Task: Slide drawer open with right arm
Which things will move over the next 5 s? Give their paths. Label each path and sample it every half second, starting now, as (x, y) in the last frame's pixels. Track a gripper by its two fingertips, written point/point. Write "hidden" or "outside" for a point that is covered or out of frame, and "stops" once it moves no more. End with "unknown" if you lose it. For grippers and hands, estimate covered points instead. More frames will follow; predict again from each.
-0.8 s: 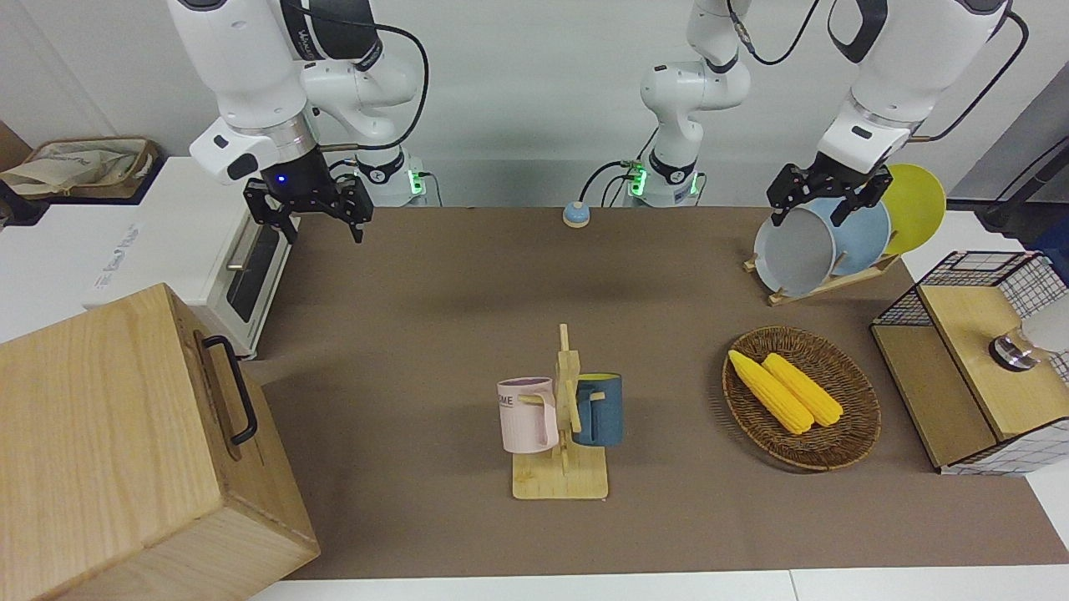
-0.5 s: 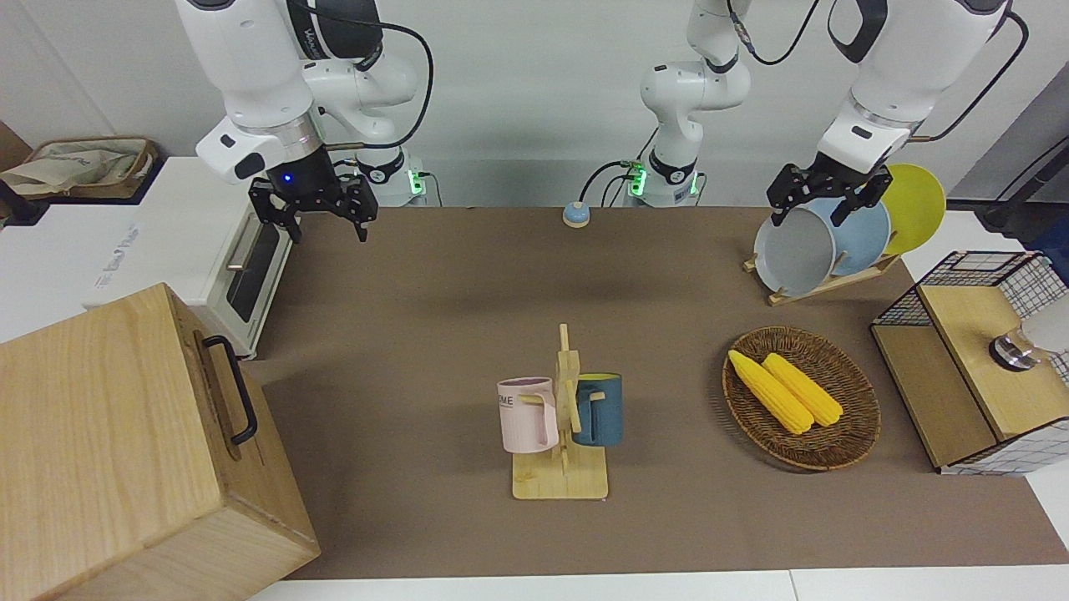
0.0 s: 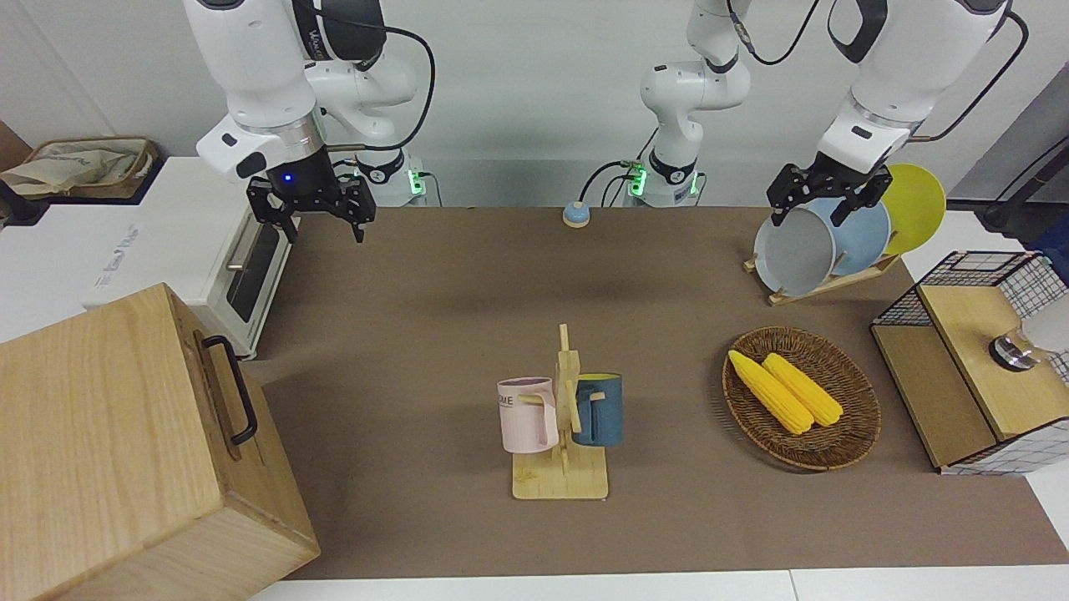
wooden drawer with black handle: (134, 447) (134, 447) (134, 447) (134, 447) (134, 447) (134, 447) (134, 447) (134, 447) (138, 446) (158, 437) (193, 422)
left gripper: (291, 242)/(359, 240) (286, 235)/(357, 240) (281, 229)/(354, 239) (292, 239)/(357, 264) (303, 260)/(353, 300) (284, 295)/(324, 334) (248, 338)/(283, 370) (223, 371)/(242, 389) (222, 379)/(228, 386) (245, 370)/(250, 377) (282, 354)/(287, 361)

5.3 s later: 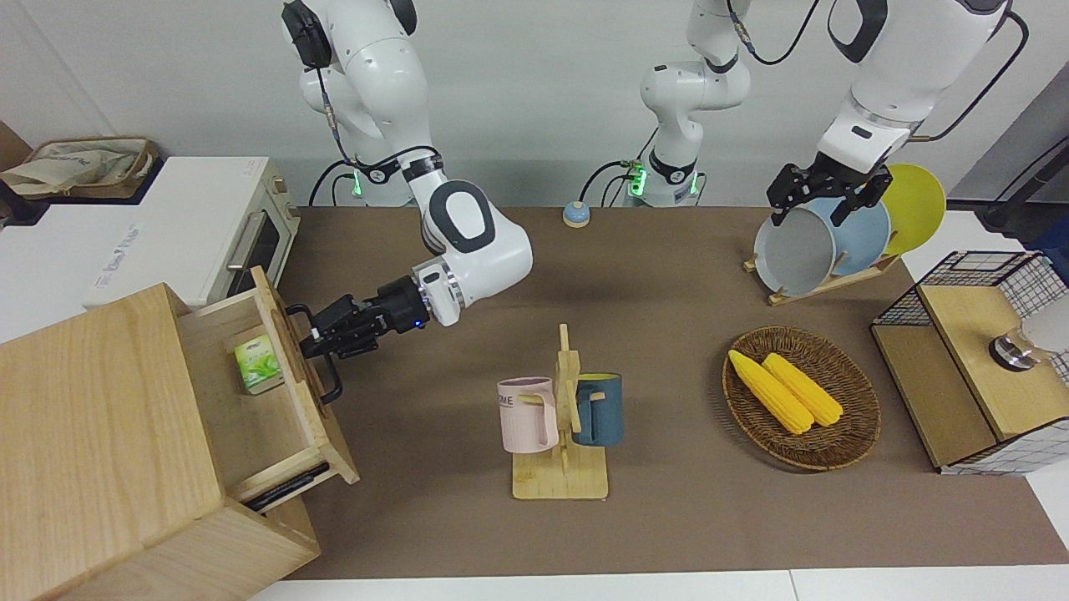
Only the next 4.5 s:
wooden drawer with black handle: (212, 414) (248, 397) (283, 381) (296, 374) stops
small green packet: (259, 364) (297, 348) (334, 332) (348, 325) stops
left gripper: (302, 346)/(307, 352) (339, 330)/(345, 337) (376, 314)/(383, 322) (401, 301)/(410, 315) (418, 290)/(430, 314) (433, 280)/(448, 310) (418, 264)/(445, 290) (365, 237)/(417, 253) (316, 223)/(385, 231) (284, 244)/(347, 249)

